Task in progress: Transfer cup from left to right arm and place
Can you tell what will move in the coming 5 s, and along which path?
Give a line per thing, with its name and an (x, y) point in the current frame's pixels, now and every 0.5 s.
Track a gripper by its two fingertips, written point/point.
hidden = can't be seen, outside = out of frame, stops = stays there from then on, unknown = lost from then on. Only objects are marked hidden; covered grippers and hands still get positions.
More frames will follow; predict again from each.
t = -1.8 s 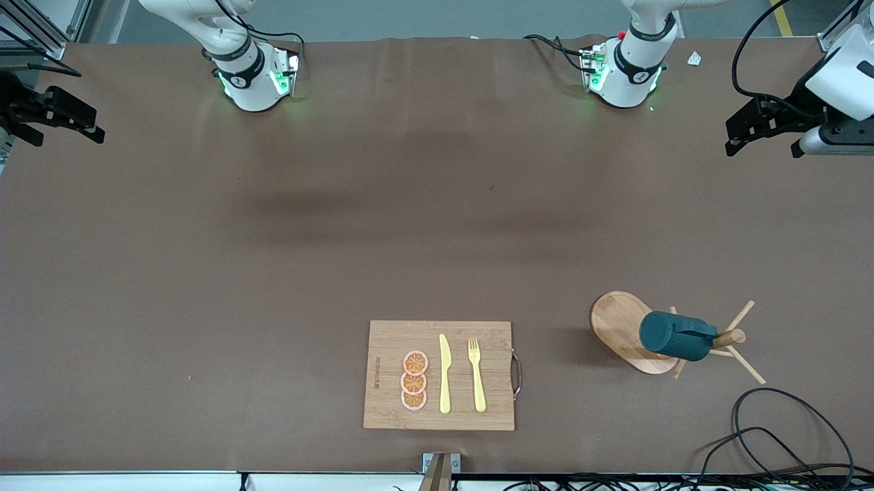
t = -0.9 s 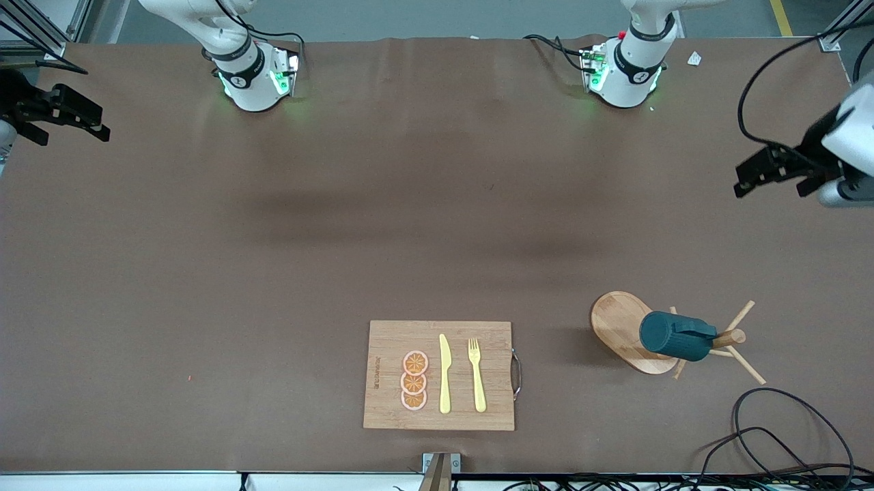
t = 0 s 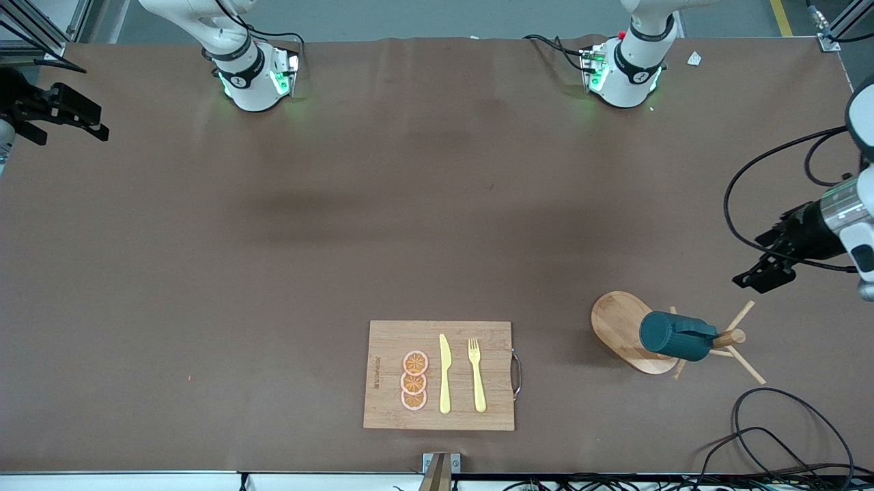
dark teal cup: (677, 336) (677, 336) (677, 336) (677, 336) (677, 336) (676, 336) (675, 337) (613, 314) (545, 290) (477, 265) (435, 244)
robot's left gripper: (740, 282)/(760, 244) (717, 310)/(709, 262) (719, 336)/(701, 289) (708, 350)/(690, 305) (687, 354)/(672, 309) (686, 359)/(670, 315) (684, 357)/(671, 319) (664, 355)/(653, 315) (571, 327)/(577, 290) (463, 275)/(487, 250) (413, 249)/(440, 231)
robot's right gripper: (49, 140)/(106, 136) (42, 139)/(101, 135) (43, 139)/(101, 135) (43, 140)/(101, 136) (43, 140)/(101, 136) (45, 142)/(103, 138) (50, 149)/(107, 145) (47, 150)/(105, 146) (45, 156)/(103, 152) (45, 163)/(103, 159) (72, 200)/(124, 198)

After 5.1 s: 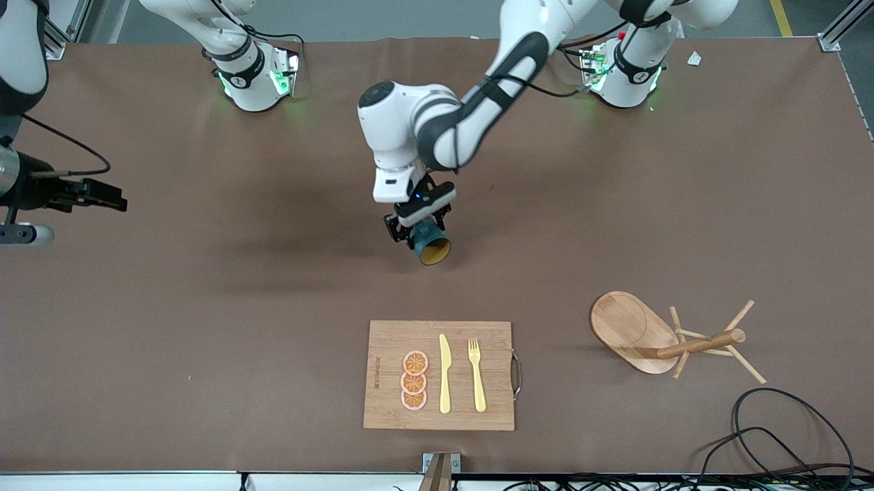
dark teal cup: (429, 241) (424, 222) (416, 216) stops
robot's left gripper: (412, 246)/(439, 229) (408, 226)/(437, 212) (403, 224)/(432, 214) (398, 216)/(429, 207) (379, 192)/(412, 185) (375, 145)/(410, 132) (407, 148)/(445, 125) (476, 171)/(519, 142) (571, 205)/(619, 175) (657, 227)/(709, 200) (734, 226)/(787, 209)
robot's right gripper: (73, 206)/(124, 205) (72, 215)/(122, 213) (106, 237)/(154, 236) (158, 234)/(203, 238) (202, 232)/(243, 239) (239, 234)/(278, 240) (288, 226)/(326, 231) (336, 209)/(372, 216) (368, 202)/(402, 211) (387, 206)/(411, 212) (400, 210)/(402, 210)

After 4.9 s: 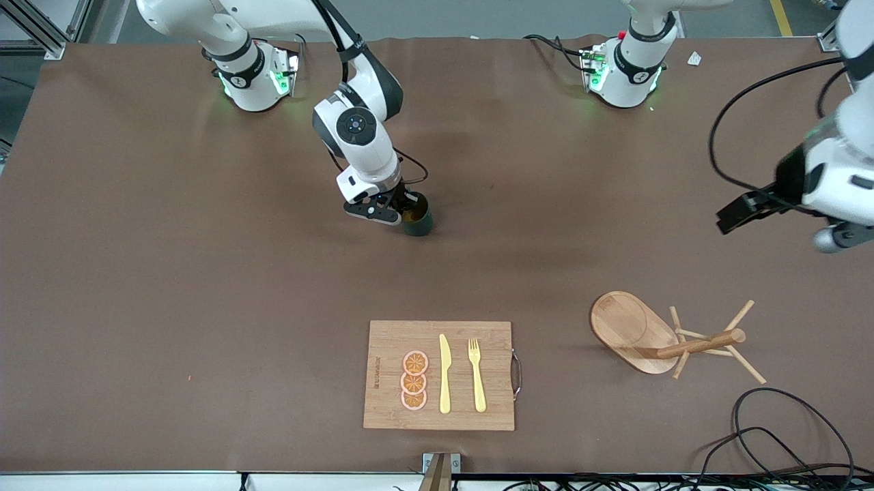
dark teal cup: (415, 214) (395, 220) (349, 231) (293, 242) (245, 245) (211, 244) (200, 243) stops
robot's left gripper: (724, 228)/(776, 210) (752, 197)/(808, 189) (740, 161)/(798, 158) (727, 159)/(786, 158) (732, 158)/(790, 156) (735, 157)/(794, 155) (739, 157)/(797, 155) (739, 157)/(798, 155) (740, 159)/(799, 156) (743, 159)/(802, 157) (751, 160)/(810, 157)
robot's right gripper: (400, 210)/(402, 210) (387, 217)/(388, 216) (334, 239)/(335, 238) (275, 255)/(276, 253) (226, 259)/(228, 258) (197, 257)/(198, 255) (181, 254)/(183, 253) (181, 258)/(187, 253) (169, 261)/(192, 240) (132, 253)/(168, 232) (119, 231)/(163, 219)

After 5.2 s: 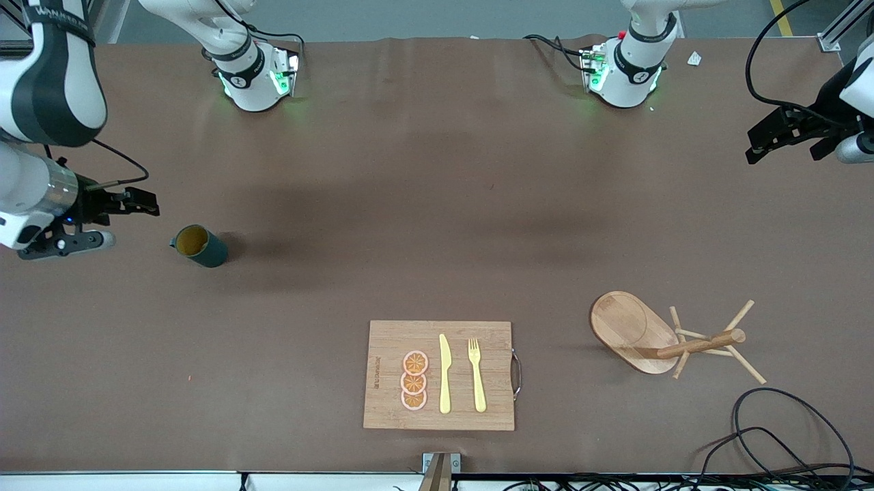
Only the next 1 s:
robot's right gripper: (110, 221)/(156, 212) (69, 199)/(122, 197) (49, 191)/(105, 191)

